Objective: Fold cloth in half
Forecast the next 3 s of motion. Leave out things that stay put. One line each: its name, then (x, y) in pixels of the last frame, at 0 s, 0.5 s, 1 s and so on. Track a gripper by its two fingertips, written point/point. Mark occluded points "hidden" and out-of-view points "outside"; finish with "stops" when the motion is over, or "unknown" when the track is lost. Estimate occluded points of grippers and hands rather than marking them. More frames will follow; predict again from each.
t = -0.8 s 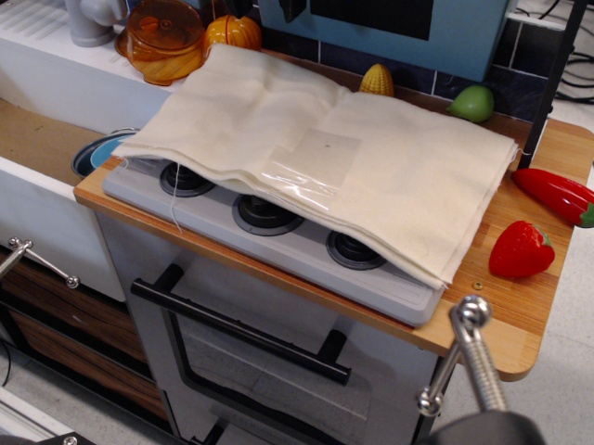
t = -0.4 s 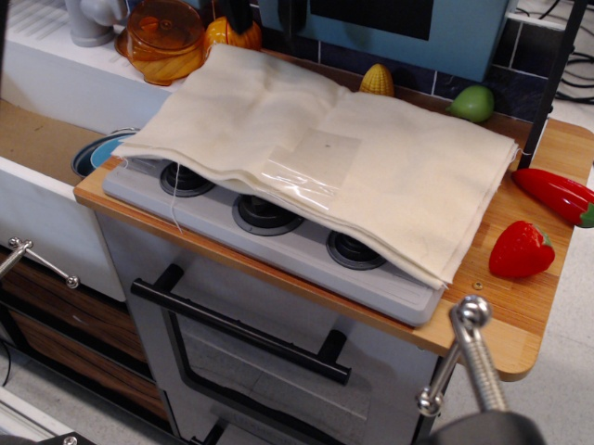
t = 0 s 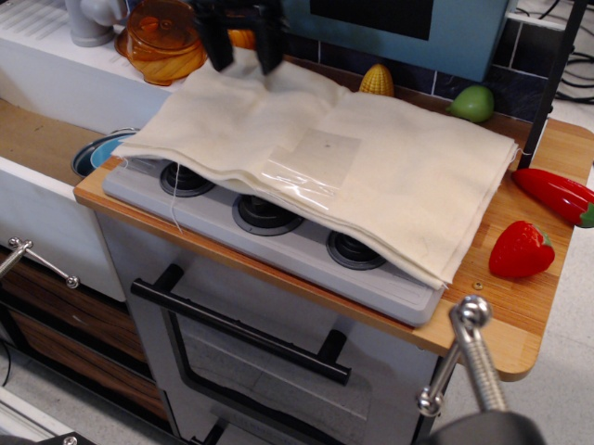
cream cloth: (327, 158) (327, 158) (326, 157) (326, 156) (338, 157) (363, 164) (389, 171)
black robot gripper: (221, 70)/(269, 73) (176, 90)/(220, 98) (154, 102)/(191, 113) (170, 102)/(193, 112) (217, 98)/(232, 105) (292, 93)/(314, 101) (368, 88)/(396, 97)

